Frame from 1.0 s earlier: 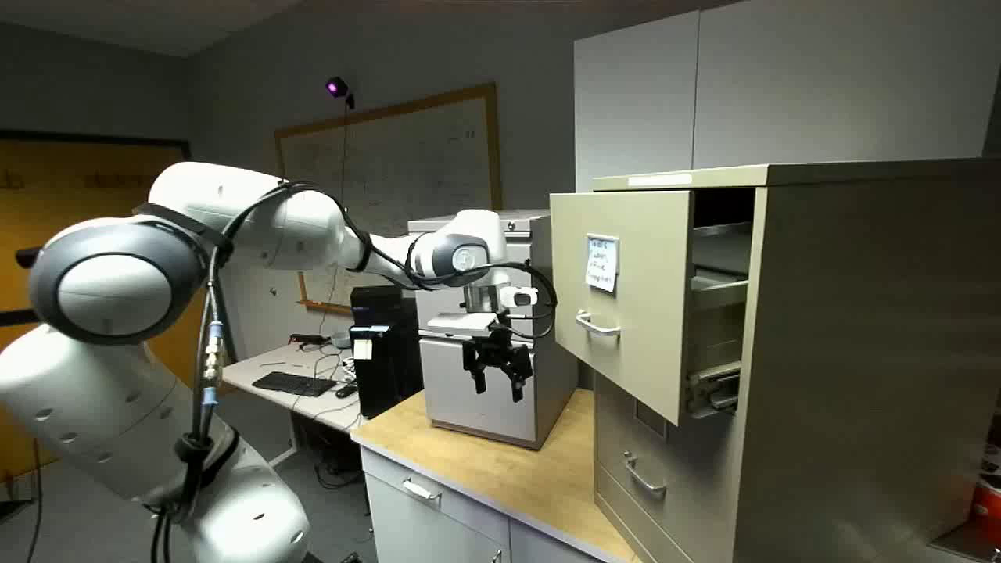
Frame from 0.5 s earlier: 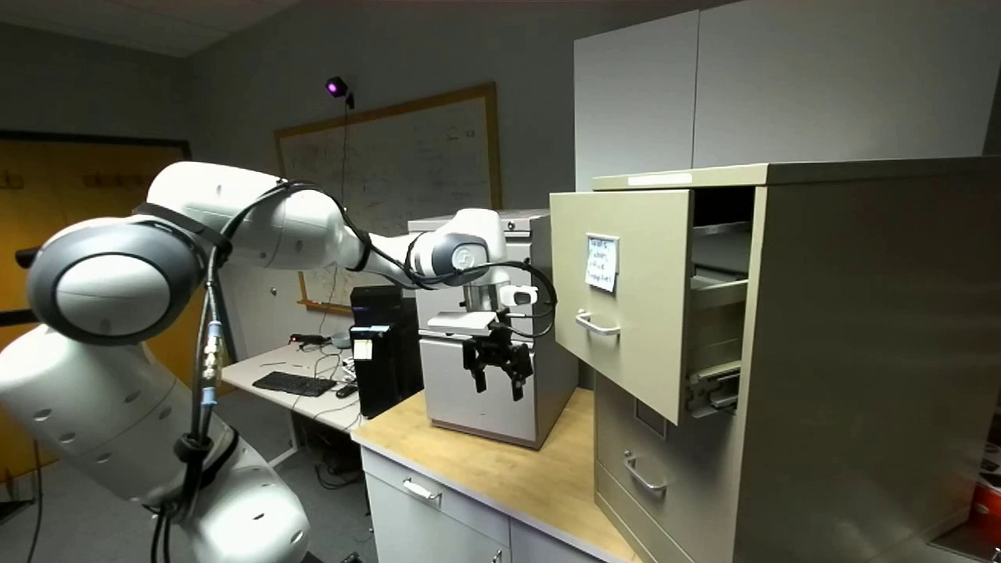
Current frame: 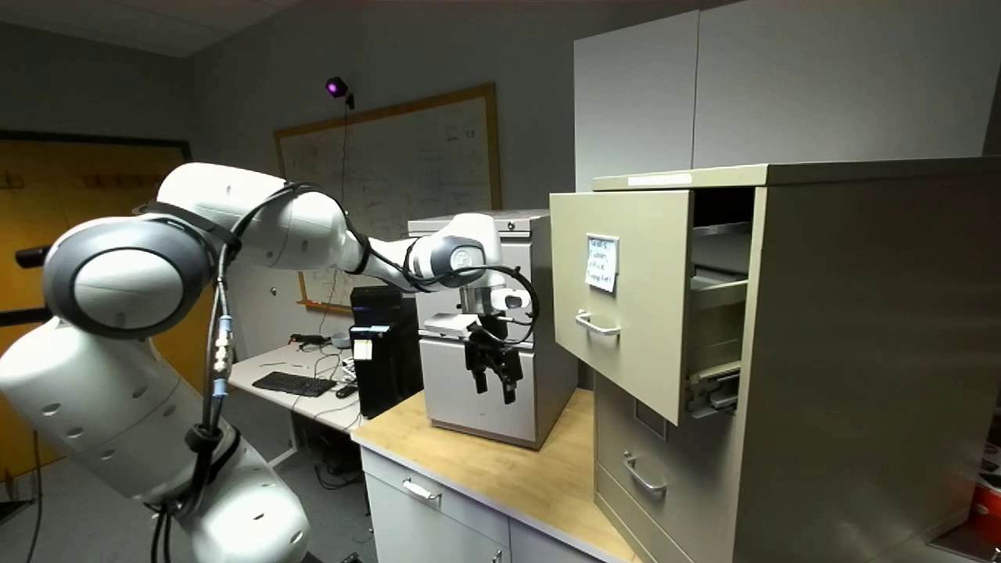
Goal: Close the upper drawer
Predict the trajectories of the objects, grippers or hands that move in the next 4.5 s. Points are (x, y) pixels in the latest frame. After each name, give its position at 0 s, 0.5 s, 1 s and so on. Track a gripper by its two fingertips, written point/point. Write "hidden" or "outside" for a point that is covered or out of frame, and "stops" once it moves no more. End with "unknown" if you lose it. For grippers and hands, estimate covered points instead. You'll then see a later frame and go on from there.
beige filing cabinet drawer: (644, 297) (644, 297) (644, 297) (645, 297) (648, 297) (653, 294) (659, 292) (665, 290) (670, 288) (675, 286)
gripper: (510, 403)/(483, 393) (516, 374)/(501, 370) (532, 332)/(530, 331) (563, 298)/(563, 298) (568, 291)/(568, 291) (573, 291)/(573, 291) (585, 289)/(585, 289) (593, 288)/(593, 288) (599, 287)/(599, 287) (612, 285)/(612, 285)

